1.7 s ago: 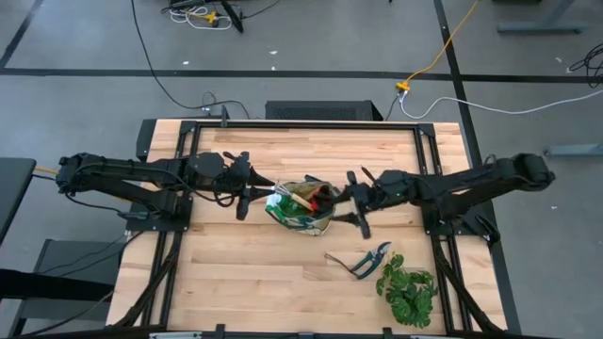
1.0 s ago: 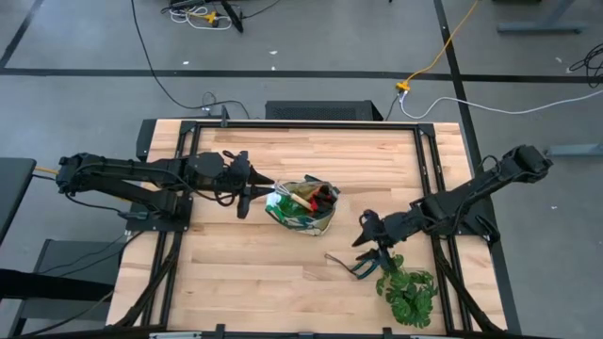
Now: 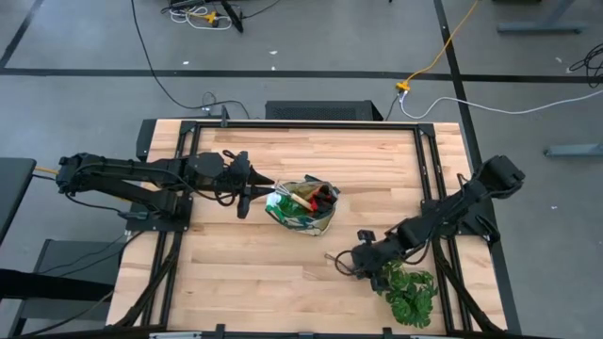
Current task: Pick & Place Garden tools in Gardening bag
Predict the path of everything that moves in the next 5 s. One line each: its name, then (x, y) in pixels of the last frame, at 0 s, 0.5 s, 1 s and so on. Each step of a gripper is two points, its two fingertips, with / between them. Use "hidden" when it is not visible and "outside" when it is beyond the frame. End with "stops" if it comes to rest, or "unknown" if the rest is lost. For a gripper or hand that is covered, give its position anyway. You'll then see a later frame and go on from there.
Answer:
teal pruning shears: hidden hidden hidden hidden hidden hidden hidden hidden (303, 205) (298, 188) (299, 183)
robot's right gripper: (359, 274)/(356, 264) (360, 269)/(358, 258) (362, 268)/(359, 258) (361, 266)/(359, 258) (362, 264)/(361, 262) (351, 258)/(351, 257) (330, 259)/(330, 258) (301, 235)/(301, 234) (295, 204)/(295, 202) (295, 182)/(295, 181) (293, 179)/(293, 177)

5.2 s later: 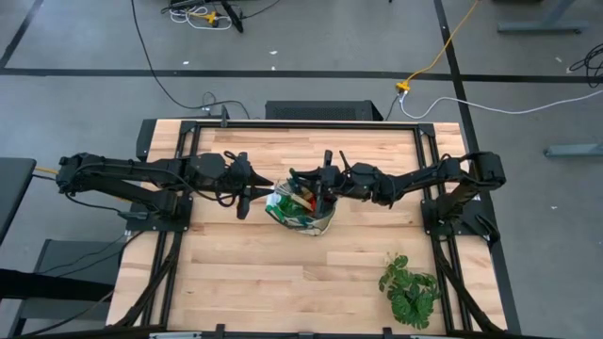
teal pruning shears: (298, 183) (302, 186) (303, 191) (300, 197) (300, 202) stops
robot's left gripper: (273, 184)/(274, 191) (273, 184)/(274, 191) (276, 185)/(277, 192) (276, 185)/(277, 192) (276, 185)/(277, 192) (276, 185)/(277, 192) (275, 180)/(277, 187) (267, 180)/(268, 187) (244, 187)/(245, 193) (242, 195)/(242, 201) (242, 195)/(242, 201)
robot's right gripper: (293, 177)/(293, 176) (304, 179)/(304, 178) (299, 187)/(300, 185) (297, 193)/(298, 187) (298, 191)/(299, 181) (303, 184)/(305, 173) (308, 180)/(310, 170) (349, 185)/(350, 176) (362, 185)/(364, 176) stops

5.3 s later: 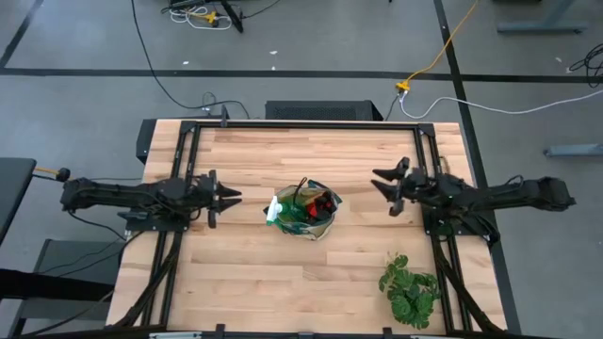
robot's right gripper: (370, 180)/(372, 171) (408, 165)/(407, 156) (423, 160)/(422, 151) (397, 170)/(398, 161) (383, 180)/(385, 171) (378, 186)/(380, 177) stops

